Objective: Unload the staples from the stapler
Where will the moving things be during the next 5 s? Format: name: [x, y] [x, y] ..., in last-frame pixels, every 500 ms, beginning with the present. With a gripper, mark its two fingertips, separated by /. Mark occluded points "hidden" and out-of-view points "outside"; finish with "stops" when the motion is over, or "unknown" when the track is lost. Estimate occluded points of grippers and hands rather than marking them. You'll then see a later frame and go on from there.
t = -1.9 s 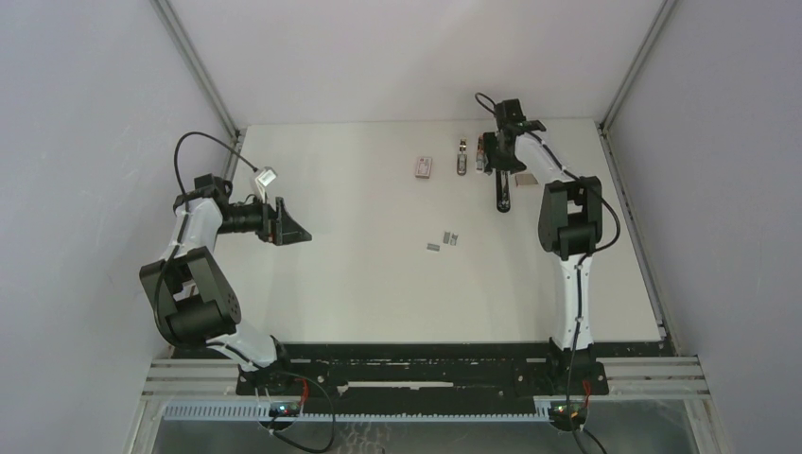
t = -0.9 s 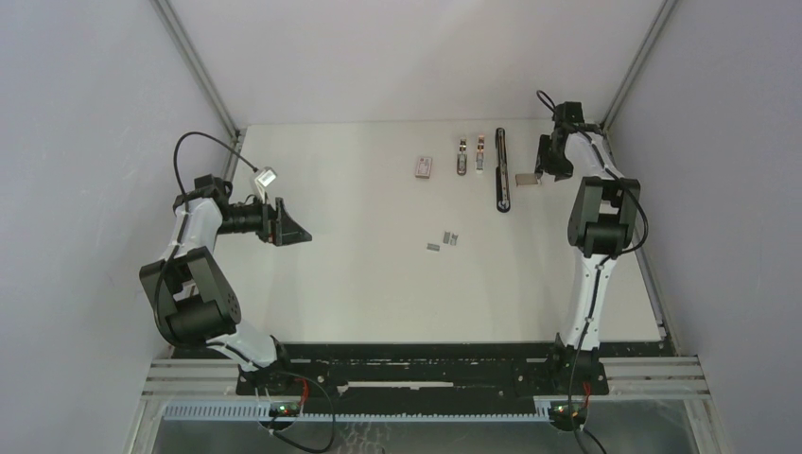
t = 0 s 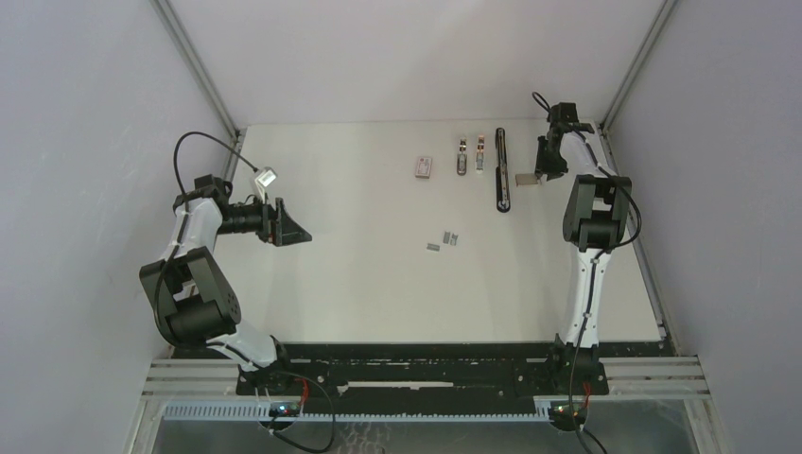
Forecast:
small cardboard staple box tray: [528, 179] [528, 179] [529, 178] [532, 170] [493, 154] [455, 185] [456, 197] [455, 199] [455, 199] [455, 199] hidden
robot's right gripper: [539, 178]/[547, 179] [539, 180]/[544, 180] [540, 181]/[542, 182] [544, 175]/[545, 175] [511, 151]/[512, 151] [469, 189]/[470, 189] [468, 201]/[469, 201] [468, 202]/[469, 202] [464, 199]/[470, 198] [455, 180]/[469, 176] [440, 235]/[458, 219]

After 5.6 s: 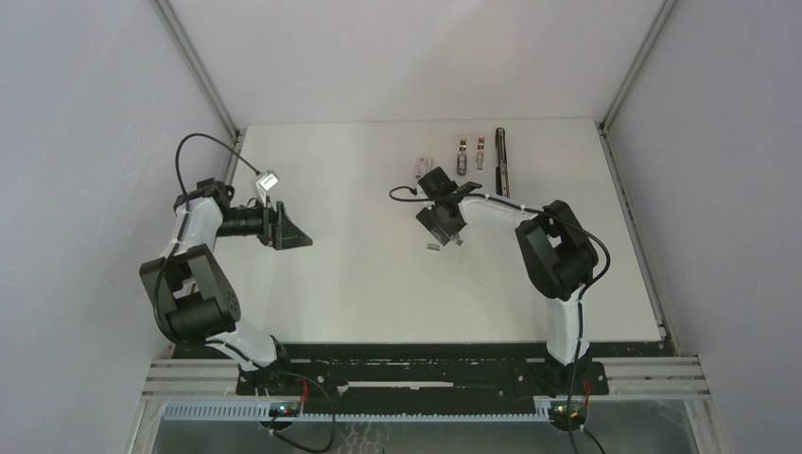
robot's right gripper: [447, 237]/[465, 219] [454, 229]/[470, 218] [456, 220]/[468, 215] [454, 226]/[462, 223] [451, 230]/[459, 226] [452, 230]/[454, 229] [452, 226]/[452, 226] [451, 225]/[454, 223] [452, 228]/[454, 227] stops

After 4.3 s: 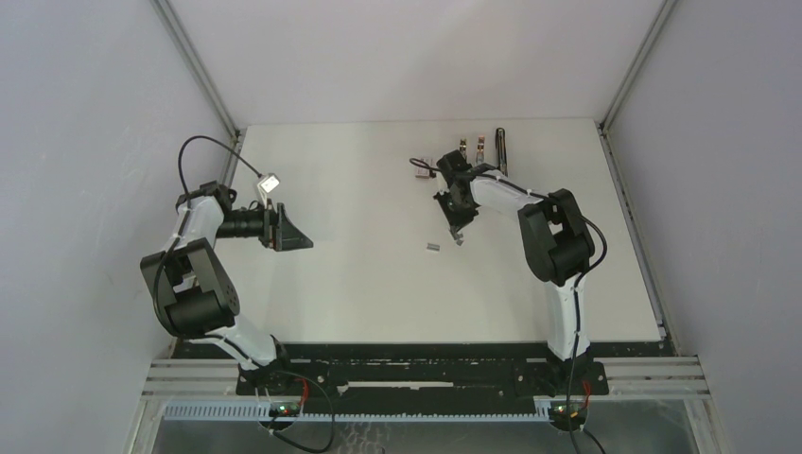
silver staple strip: [452, 233] [452, 231] [449, 216] [447, 190] [450, 196] stops
robot's right gripper: [453, 231]/[455, 230] [454, 231]/[454, 231] [451, 208]/[451, 208] [450, 188]/[450, 188] [451, 195]/[451, 194] stops

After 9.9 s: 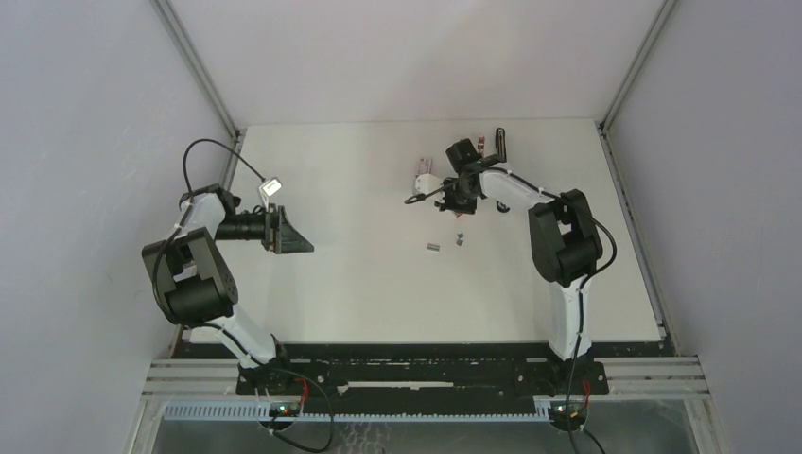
robot's right gripper: [457, 212]/[457, 211] [460, 208]/[460, 207] [460, 206]/[460, 205] [460, 205]/[459, 205] [460, 211]/[460, 211] [458, 212]/[458, 212] [456, 213]/[456, 213] [454, 210]/[453, 208] [449, 195]/[446, 183] [457, 215]/[453, 196] [454, 223]/[450, 203]

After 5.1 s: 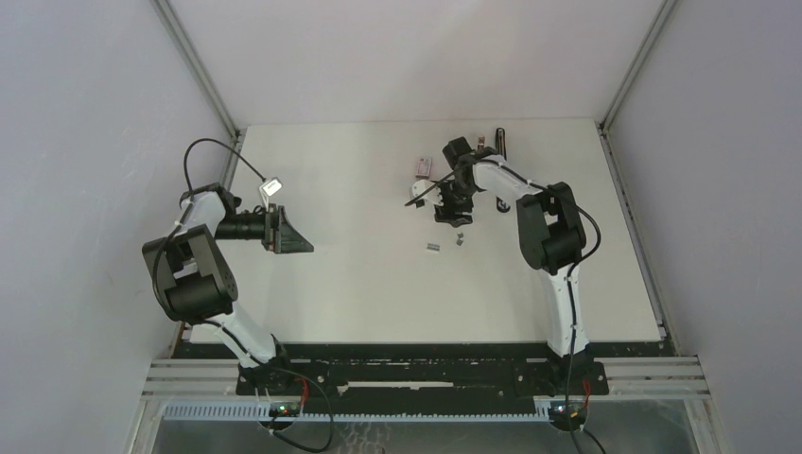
robot's right gripper: [455, 226]/[451, 206] [455, 223]/[452, 203] [456, 221]/[454, 202] [458, 221]/[457, 207] [457, 221]/[456, 209] [452, 222]/[452, 206] [452, 219]/[453, 208] [452, 214]/[453, 208] [451, 210]/[452, 206] [443, 218]/[448, 202] [440, 185]/[451, 172]

